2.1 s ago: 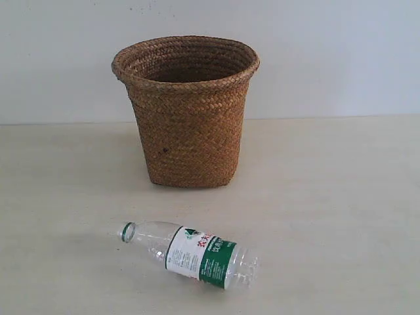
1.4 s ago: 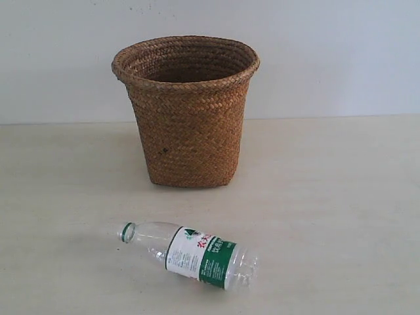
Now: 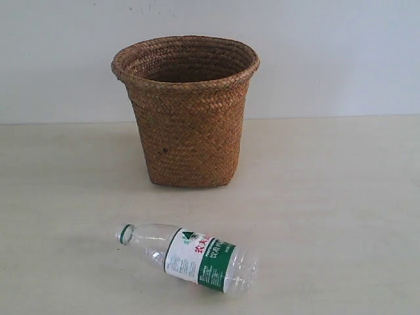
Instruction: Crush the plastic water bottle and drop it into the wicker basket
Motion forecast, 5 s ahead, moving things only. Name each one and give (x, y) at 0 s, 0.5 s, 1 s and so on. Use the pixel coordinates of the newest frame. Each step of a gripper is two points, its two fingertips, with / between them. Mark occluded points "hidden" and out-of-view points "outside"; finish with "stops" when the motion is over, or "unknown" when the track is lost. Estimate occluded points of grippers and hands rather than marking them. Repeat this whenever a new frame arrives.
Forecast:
clear plastic water bottle: (190, 258) (190, 257) (190, 257) (190, 255) (190, 257) (190, 256) (192, 253) (195, 250) (196, 246) stops
robot's left gripper: outside outside (111, 215)/(110, 220) (129, 201)/(115, 247) (131, 207)/(116, 252) (135, 213)/(121, 255) (144, 218)/(129, 258) (139, 231)/(133, 254) (136, 249)/(134, 272) stops

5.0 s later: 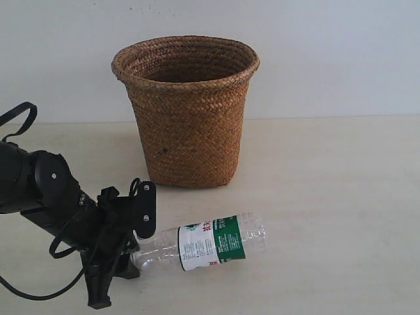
clear plastic water bottle: (197, 245) (197, 246) (197, 249) (197, 250) (198, 253) (199, 257) (199, 259) stops
robot's left gripper: (136, 251)/(134, 275) (135, 252)/(134, 275) (135, 256)/(133, 280) stops
robot's right gripper: outside outside (329, 108)/(329, 109) (233, 221)/(234, 221) (227, 230)/(228, 230) (238, 229)/(239, 229) (243, 242)/(243, 242) (240, 248)/(241, 248) (242, 253)/(243, 253) (242, 257)/(242, 257) (247, 248)/(248, 248)

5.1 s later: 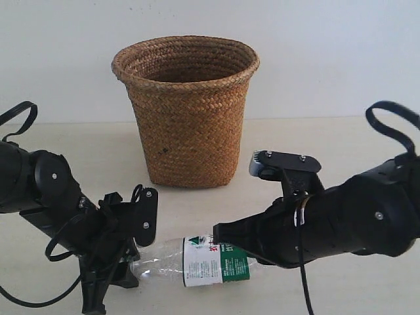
robot's right gripper: (249, 245)/(250, 245) (203, 233)/(204, 233) (201, 250)/(202, 250) (196, 251)/(196, 251) (194, 259)/(195, 259) (200, 255)/(200, 255) (208, 256)/(208, 256) (216, 258)/(217, 258) (217, 268)/(217, 268) stops

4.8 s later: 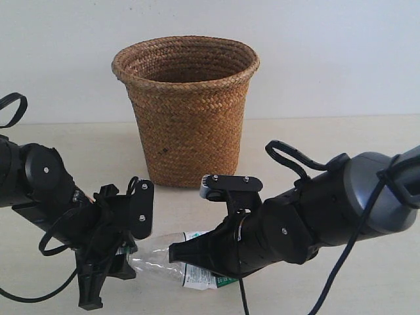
clear plastic water bottle: (196, 258) (198, 259) (199, 255) (199, 253) (199, 252) (201, 251) (203, 249) (215, 94) (226, 154) (204, 137) (194, 1)
robot's left gripper: (135, 251)/(132, 275) (135, 252)/(132, 276) (135, 252)/(133, 276) (136, 251)/(133, 275) (136, 250)/(134, 273) (136, 248)/(134, 272) (137, 249)/(136, 273) (132, 114)/(136, 141) (116, 186)/(109, 220) (109, 157)/(110, 181) (101, 9)/(142, 64)
robot's right gripper: (215, 267)/(216, 267) (214, 262)/(215, 262) (241, 177)/(242, 177) outside outside outside stops

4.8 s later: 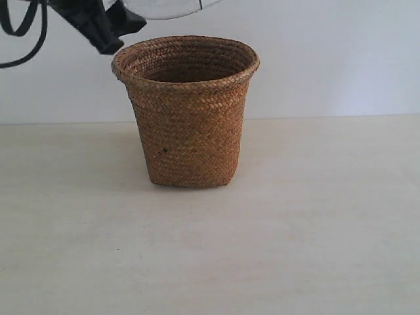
robot's left gripper: outside/(141, 23) (72, 60)/(107, 114) (129, 161)/(150, 178) (147, 207)/(148, 208) (163, 205)/(165, 206) (141, 48)/(144, 48) outside outside outside outside outside

